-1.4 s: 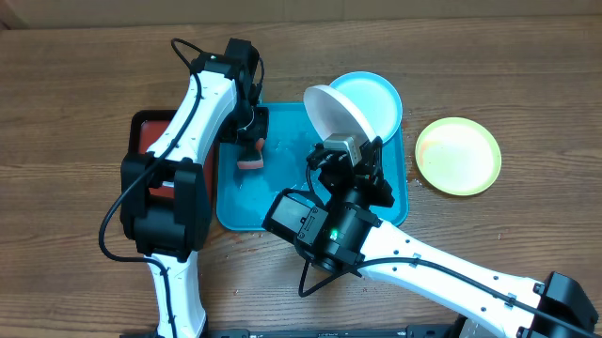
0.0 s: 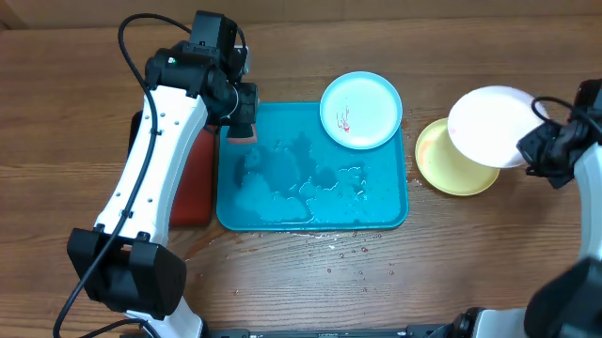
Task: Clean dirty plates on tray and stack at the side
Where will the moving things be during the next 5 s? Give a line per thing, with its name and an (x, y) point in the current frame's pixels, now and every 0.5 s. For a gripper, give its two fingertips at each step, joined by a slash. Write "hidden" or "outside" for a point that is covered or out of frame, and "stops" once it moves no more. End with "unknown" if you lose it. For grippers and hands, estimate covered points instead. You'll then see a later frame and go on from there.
white plate: (497, 127) (482, 138) (467, 149) (458, 156) stops
light blue plate: (361, 110) (361, 110) (361, 110) (361, 110) (361, 110) (333, 143) (312, 164) (308, 168) (305, 166) (301, 163) (287, 154)
right gripper: (526, 145)/(530, 150) (485, 135)/(490, 143) (444, 126)/(451, 136) (393, 119)/(398, 131) (379, 129)/(383, 135) (362, 148)/(366, 154) (342, 157)/(346, 163) (334, 147)/(340, 155) (332, 150)/(338, 156) (331, 156)/(336, 162) (319, 141)/(324, 146)

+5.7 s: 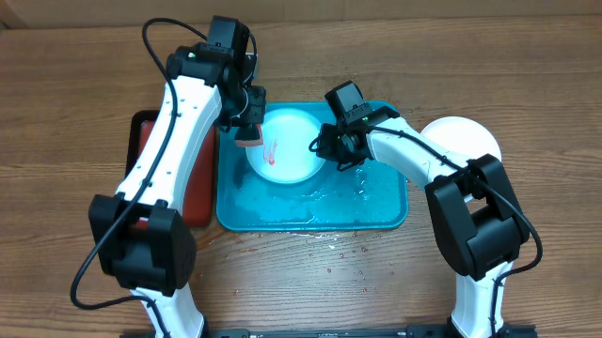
pink and dark green sponge: (249, 135) (259, 143) (271, 146) (280, 148) (269, 145) (268, 148) (276, 148) (276, 155) (275, 141) (273, 161) (287, 158)
left gripper: (244, 130)/(255, 130) (254, 136)/(265, 137) (265, 140)/(276, 142) (274, 141)/(284, 145) (265, 139)/(276, 142) (264, 142)/(275, 145) (271, 143)/(282, 145) (271, 149)/(282, 151) (270, 135)/(281, 138) (270, 152)/(280, 156) (283, 149)/(293, 157)

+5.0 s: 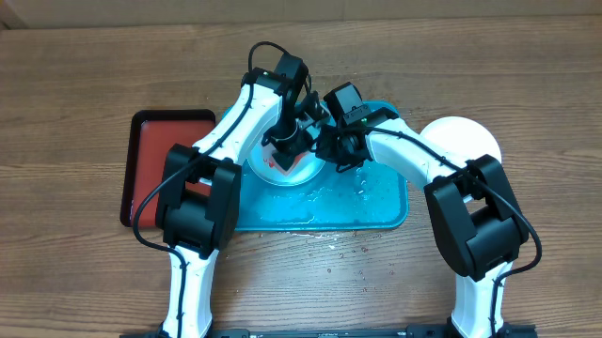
pink and dark green sponge: (287, 158) (284, 155) (278, 152) (277, 148) (275, 143) (266, 137) (273, 153) (274, 151) (268, 141) (268, 144) (269, 151)
left gripper: (283, 149)/(293, 157) (279, 149)/(289, 156) (275, 146)/(284, 154) (273, 142)/(283, 148) (272, 137)/(283, 142) (263, 131)/(275, 133) (269, 147)/(280, 148) (270, 145)/(281, 146) (264, 135)/(276, 137) (264, 138)/(276, 140) (266, 144)/(277, 146)

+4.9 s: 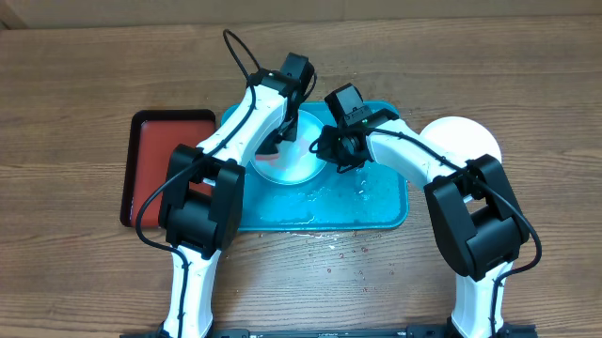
light blue plate: (289, 146) (289, 147) (289, 147) (289, 147) (288, 147) (300, 144) (320, 137) (334, 112) (334, 113) (324, 132) (314, 151)
pink and dark green sponge: (268, 147) (274, 157) (274, 144) (280, 151) (274, 115) (261, 101) (244, 101) stops
left gripper: (264, 141)/(276, 143) (270, 150)/(281, 152) (271, 138)/(282, 141) (276, 144)/(287, 146) (270, 110)/(281, 112) (255, 96)/(267, 97) (237, 96)/(248, 95) stops
right gripper: (318, 146)/(323, 152) (318, 146)/(323, 152) (318, 146)/(323, 152) (318, 146)/(323, 152) (318, 146)/(323, 152) (329, 146)/(334, 152) (347, 145)/(353, 149) (342, 125)/(351, 121) (340, 129)/(349, 124) (339, 148)/(347, 148) (339, 167)/(344, 172)

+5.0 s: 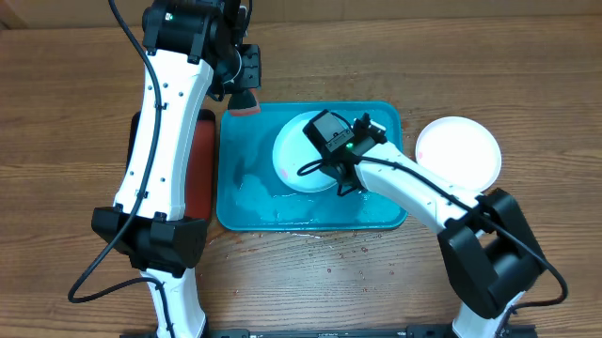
light blue plate: (314, 151) (304, 154) (304, 154) (308, 155) (309, 154) (310, 154) (309, 146) (294, 153) stops
pink and dark green sponge: (245, 103) (245, 103) (245, 103) (254, 113) (258, 112) (262, 112) (269, 126) (285, 156) (270, 144) (274, 146) (296, 146)
left gripper: (238, 98)/(249, 97) (238, 98)/(249, 97) (238, 98)/(249, 97) (247, 106)/(259, 106) (252, 106)/(263, 106) (257, 106)/(268, 106) (262, 120)/(274, 120) (279, 149)/(291, 150) (266, 138)/(277, 141) (271, 139)/(281, 145) (291, 139)/(301, 145)
right gripper: (339, 167)/(344, 172) (330, 155)/(336, 161) (340, 140)/(346, 148) (335, 146)/(340, 153) (339, 144)/(344, 151) (343, 142)/(348, 148) (341, 142)/(346, 148) (325, 148)/(330, 154) stops

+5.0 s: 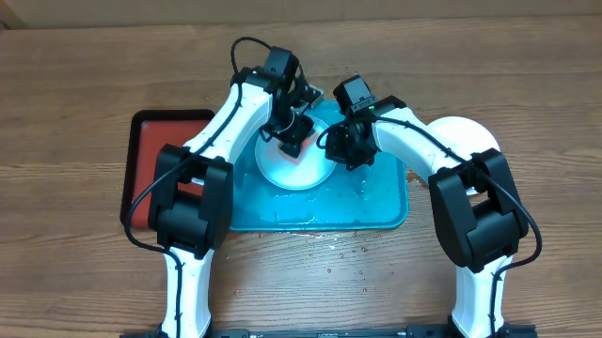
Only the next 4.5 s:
light blue plate: (296, 151) (297, 156) (323, 146) (335, 133) (346, 107) (358, 92) (466, 90) (522, 106) (504, 128) (471, 147)
pink and dark green sponge: (296, 146) (261, 92) (239, 117) (230, 128) (233, 126) (236, 127) (220, 119) (191, 116) (177, 116) (176, 116)
left gripper: (291, 139)/(301, 145) (252, 84)/(263, 88) (231, 111)/(243, 111) (223, 121)/(235, 120) (226, 120)/(238, 119) (229, 120)/(241, 119) (213, 113)/(225, 112) (184, 111)/(196, 109) (170, 112)/(182, 109) (169, 112)/(181, 109)
right gripper: (326, 148)/(331, 154) (328, 152)/(333, 158) (349, 151)/(354, 156) (344, 144)/(353, 141) (346, 121)/(356, 114) (361, 112)/(372, 104) (478, 128)/(488, 128) (540, 140)/(547, 146) (526, 149)/(532, 157) (496, 160)/(503, 170)

